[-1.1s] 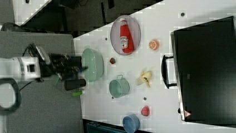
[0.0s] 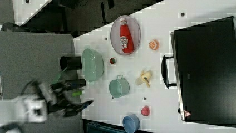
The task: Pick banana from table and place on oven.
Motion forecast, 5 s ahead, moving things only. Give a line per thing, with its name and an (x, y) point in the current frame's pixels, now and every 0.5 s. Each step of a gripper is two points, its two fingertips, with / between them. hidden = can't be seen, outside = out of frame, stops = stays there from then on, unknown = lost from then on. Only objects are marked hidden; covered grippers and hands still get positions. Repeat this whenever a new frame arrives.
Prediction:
peeled toy banana: (145, 78) (145, 78) (145, 78) (145, 79) (143, 79) (138, 76) (113, 77) (99, 80) (128, 82) (158, 85) (182, 86)
black robot gripper: (93, 101)/(79, 85) (119, 93)/(109, 79) (135, 89)/(128, 77) (145, 86)/(137, 77) (149, 83)/(142, 77) (142, 79)/(137, 74) (118, 80)/(112, 75) (104, 83)/(97, 78) (132, 87)/(127, 81) (161, 91)/(156, 84) (184, 93)/(180, 85)

